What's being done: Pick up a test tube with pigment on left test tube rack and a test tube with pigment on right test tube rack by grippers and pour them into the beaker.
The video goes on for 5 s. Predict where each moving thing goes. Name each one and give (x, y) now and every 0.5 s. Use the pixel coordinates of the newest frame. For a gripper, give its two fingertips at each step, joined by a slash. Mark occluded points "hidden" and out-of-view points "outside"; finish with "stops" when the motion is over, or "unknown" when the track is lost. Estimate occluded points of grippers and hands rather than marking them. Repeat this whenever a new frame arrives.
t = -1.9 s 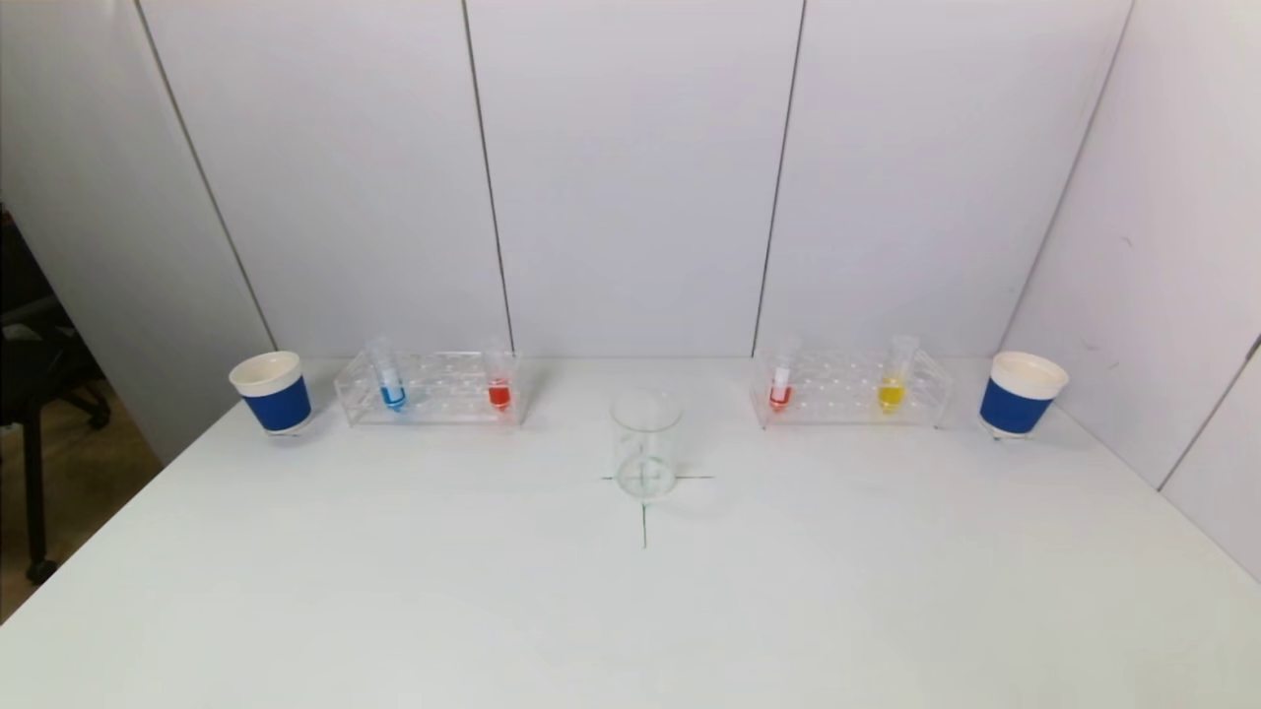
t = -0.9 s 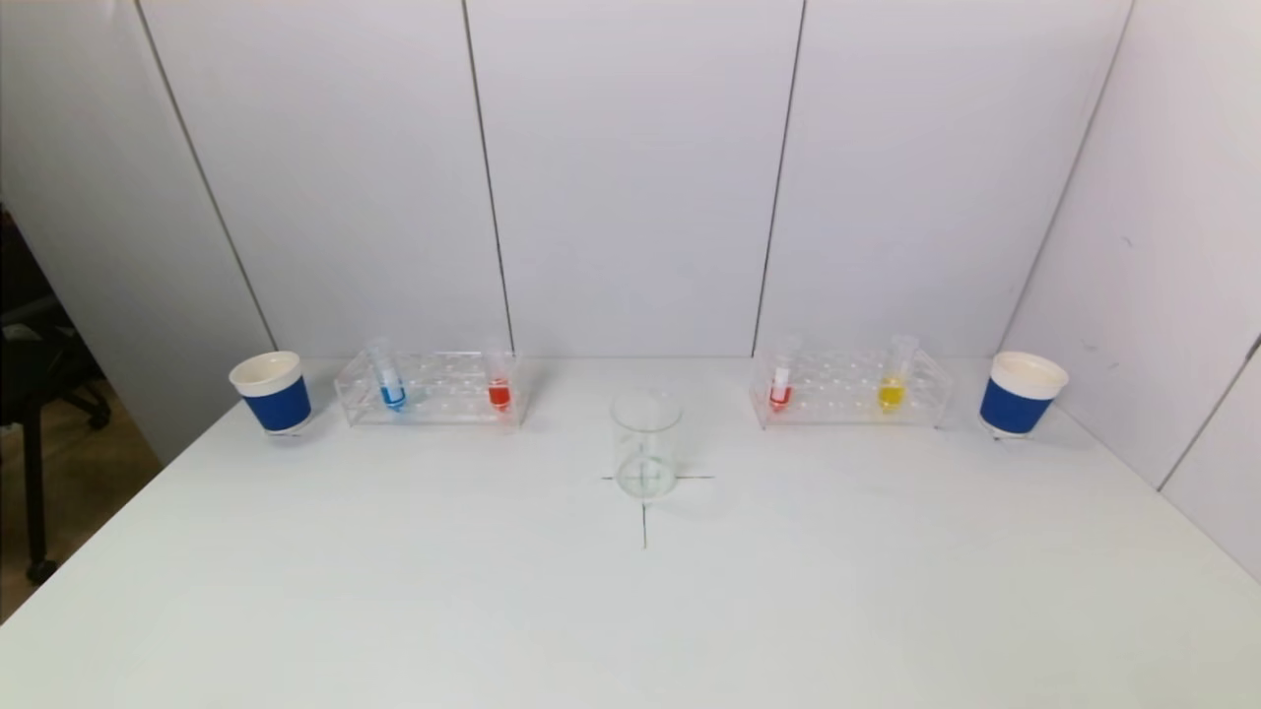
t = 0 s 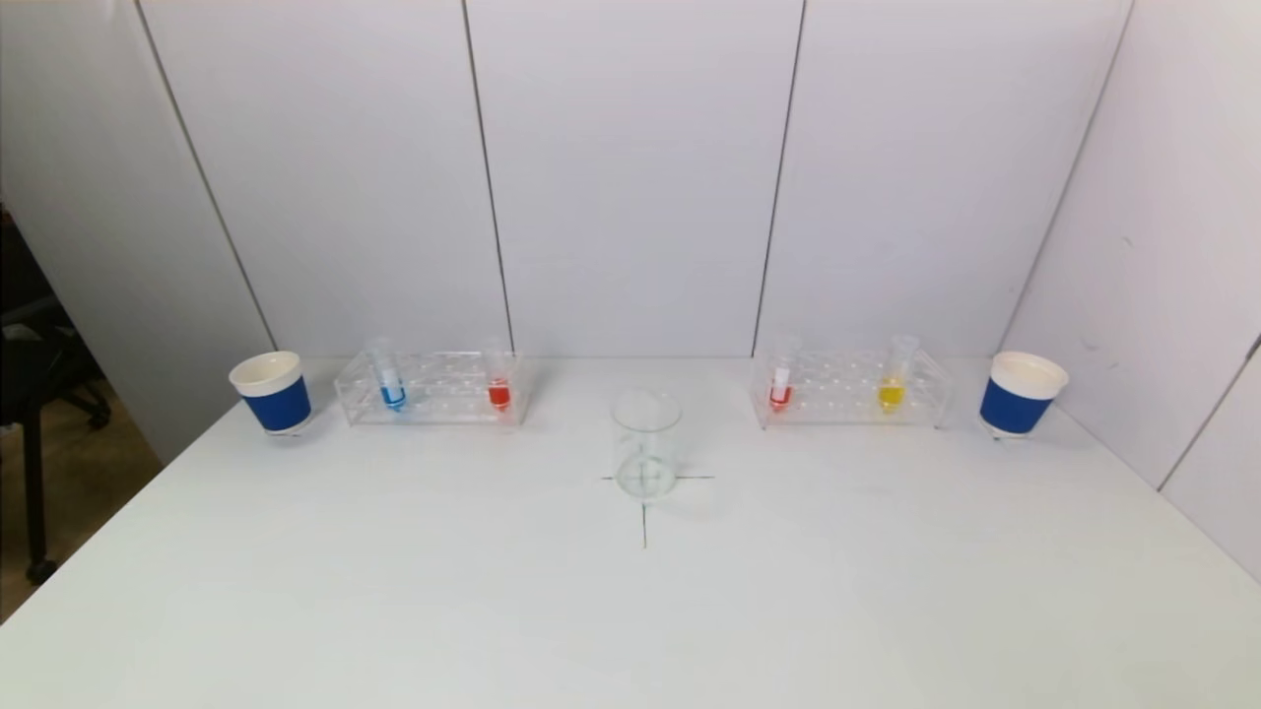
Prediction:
robot's left gripper: outside outside outside/(144, 432) (187, 360)/(301, 363) (286, 359)/(374, 361) (314, 370)/(393, 373) (318, 363)/(392, 367) (322, 360)/(394, 364) (328, 359)/(399, 364) stops

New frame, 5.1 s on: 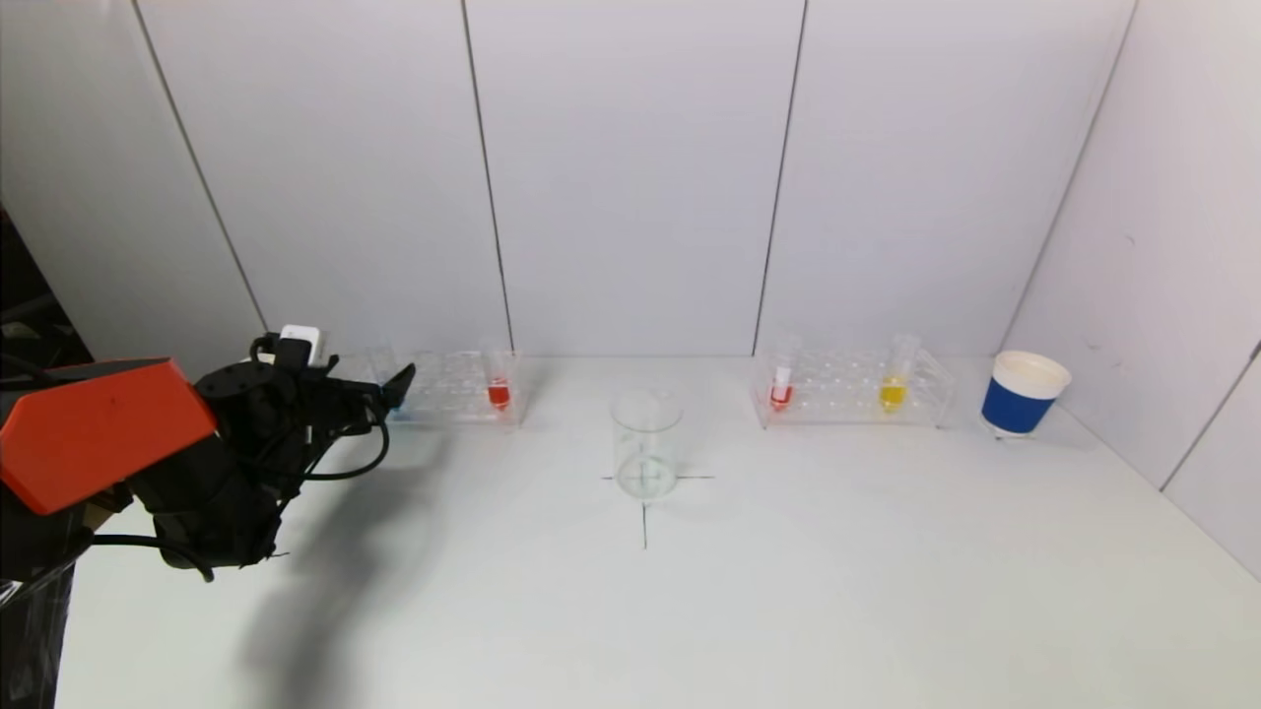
test tube with blue pigment: (388, 376) (388, 376) (388, 376) (388, 376) (388, 376) (388, 376) (389, 376) (390, 374) (389, 372) (385, 365) (370, 330)
robot's left gripper: (333, 355)/(403, 360) (336, 345)/(406, 350) (341, 345)/(410, 350) (341, 342)/(411, 348) (343, 343)/(412, 349) (343, 344)/(413, 349) (349, 346)/(409, 351) (371, 349)/(387, 350) (371, 348)/(387, 349) (367, 339)/(383, 340) (354, 305)/(371, 306)

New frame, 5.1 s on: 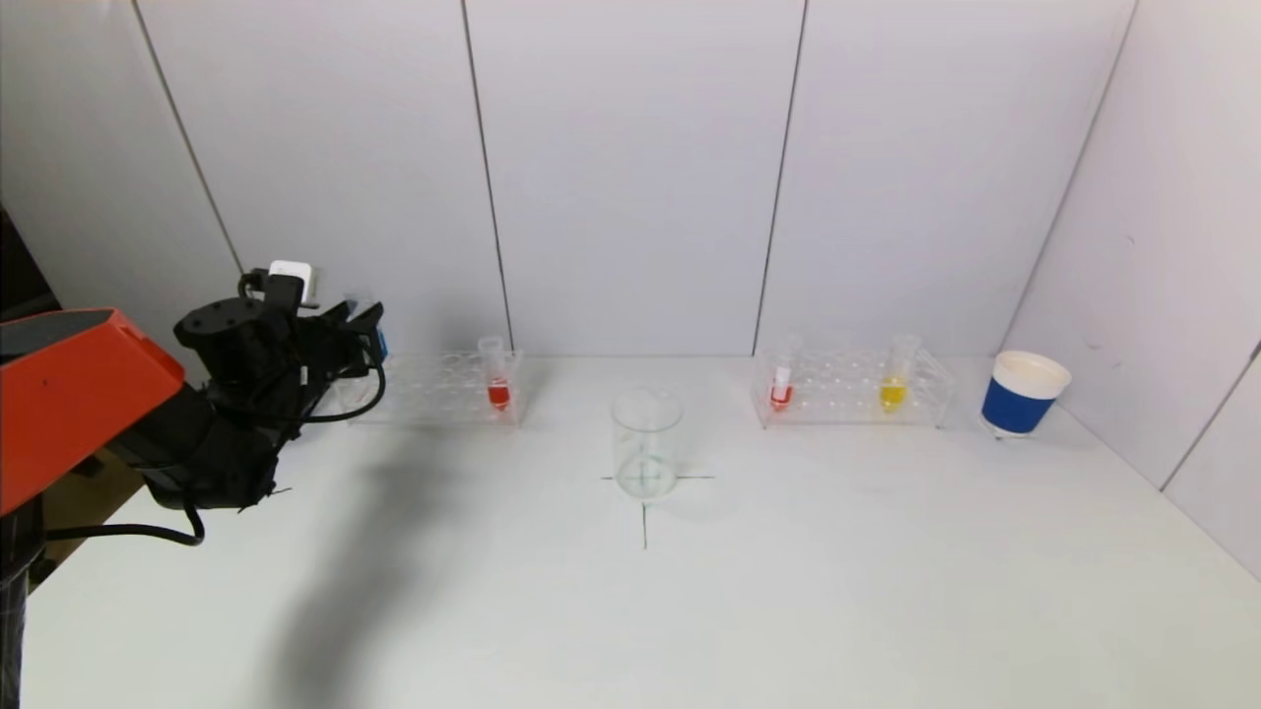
test tube with blue pigment: (368, 325) (372, 253) (474, 236) (550, 280) (583, 342) (602, 370) (608, 371) (605, 360) (612, 360) (620, 357) (623, 358)
robot's left gripper: (351, 297)/(368, 298) (349, 217)/(368, 219) (451, 180)/(470, 184) (562, 227)/(578, 239) (596, 297)/(604, 317) (618, 345)/(620, 366) (623, 349)/(623, 369) (618, 335)/(617, 356) (627, 337)/(625, 357) (636, 334)/(632, 354) (638, 338)/(634, 356)

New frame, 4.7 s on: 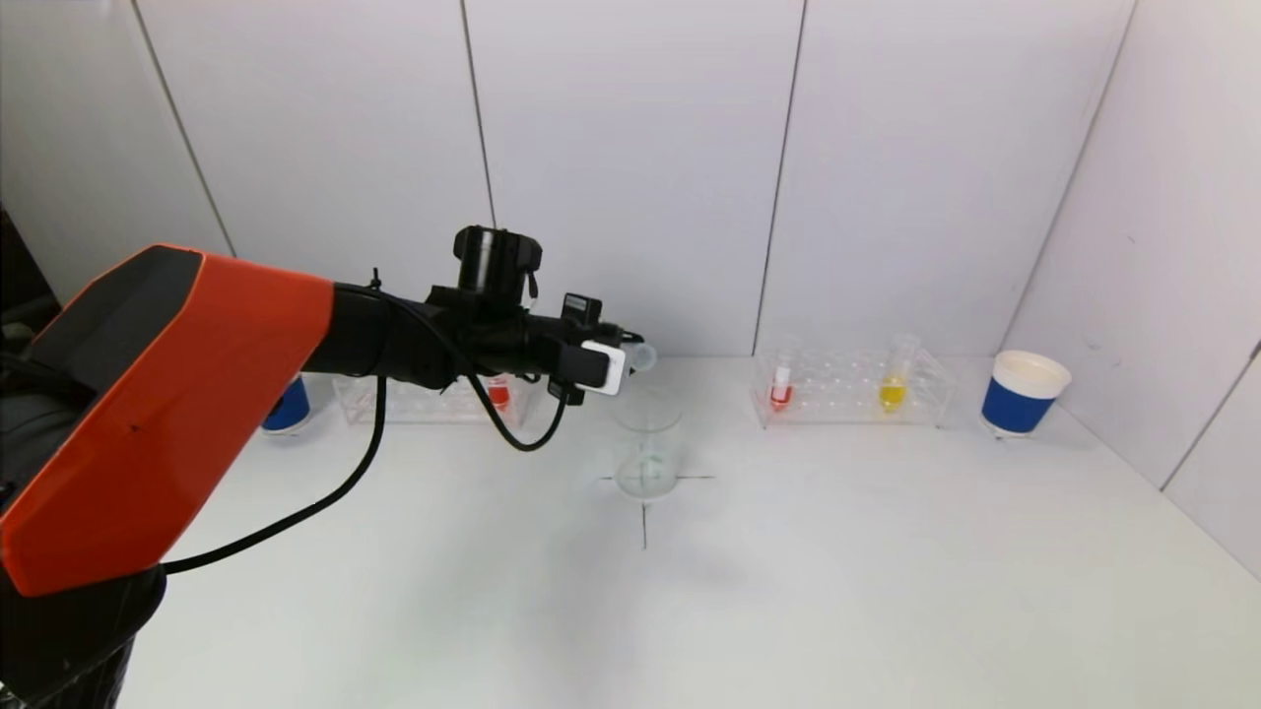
test tube with blue pigment: (623, 356) (623, 360) (623, 361) (625, 358) (626, 354) (625, 344) stops
robot's left gripper: (638, 333)/(634, 352) (637, 345)/(633, 364) (639, 340)/(634, 358) (644, 334)/(639, 352) (643, 333)/(638, 350) (639, 326)/(633, 342) (638, 316)/(632, 332) (642, 307)/(637, 323) (646, 310)/(640, 325) (647, 310)/(641, 325) (641, 345)/(637, 363)

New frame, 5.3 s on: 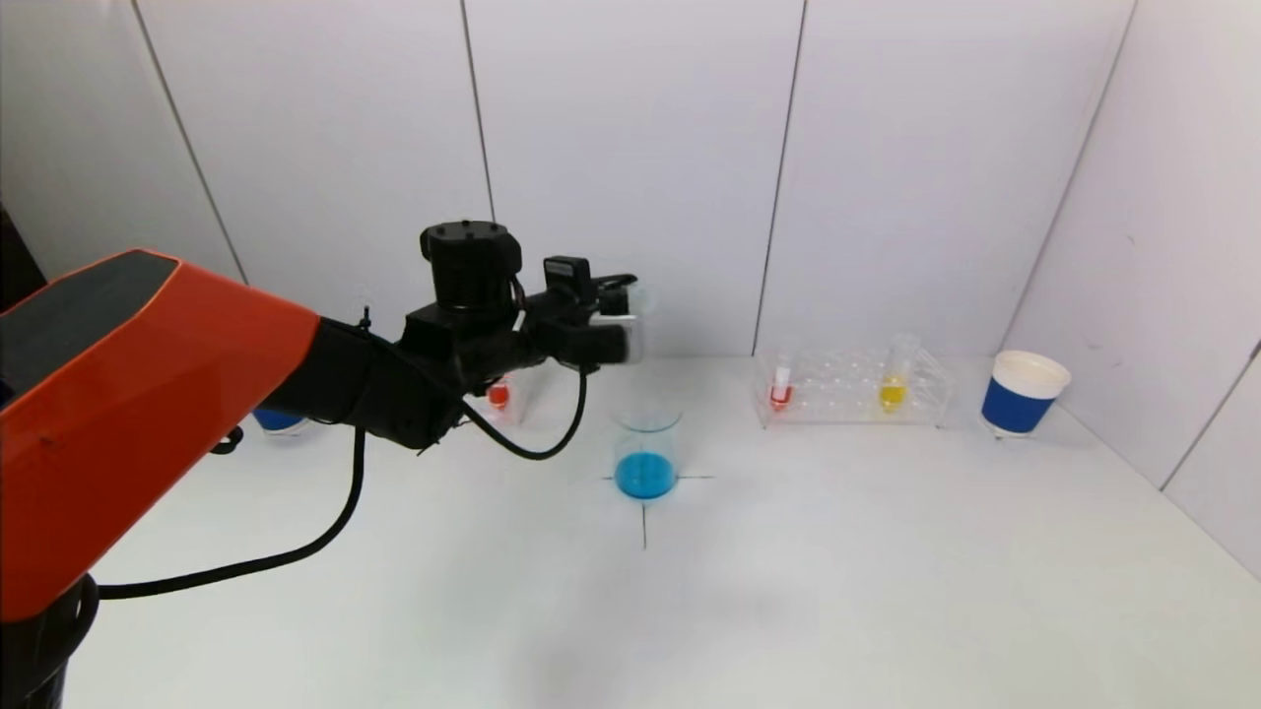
test tube with blue pigment: (621, 301) (596, 221) (529, 121) (389, 65) (266, 43) (151, 88) (136, 132) (145, 177) (154, 222) (183, 263) (215, 304)
robot's left gripper: (632, 277)/(633, 298) (613, 185)/(627, 203) (506, 73)/(529, 83) (339, 25)/(367, 32) outside/(229, 3) (108, 24)/(140, 27) (83, 77)/(113, 78) (96, 138)/(124, 138) (125, 181)/(152, 181) (152, 223)/(177, 222) (181, 269)/(204, 268)

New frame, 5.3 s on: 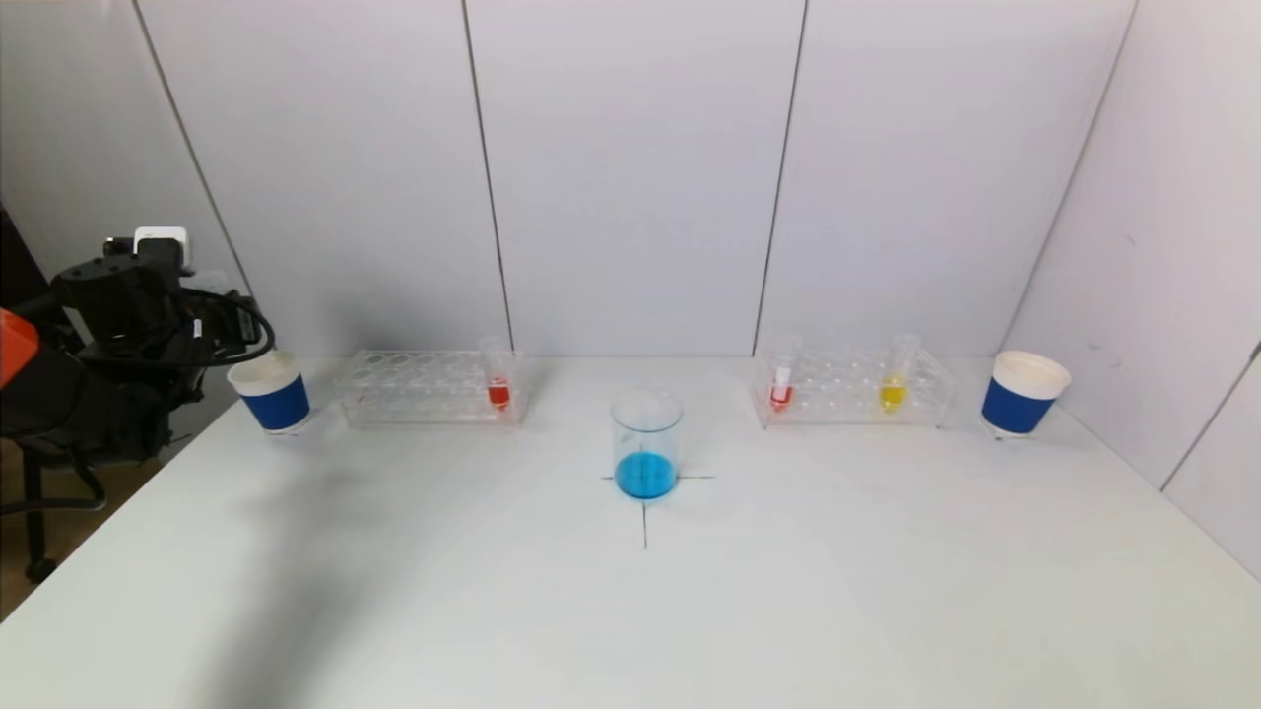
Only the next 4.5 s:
test tube with blue pigment: (233, 325) (251, 346) (263, 363) (266, 368) (271, 373) stops
robot's left gripper: (201, 289)/(223, 287) (228, 314)/(249, 312) (242, 334)/(262, 332) (244, 338)/(264, 336) (239, 336)/(267, 333) (213, 338)/(291, 332) (208, 337)/(293, 330) (201, 307)/(292, 302) (173, 274)/(285, 272) (52, 300)/(207, 301)

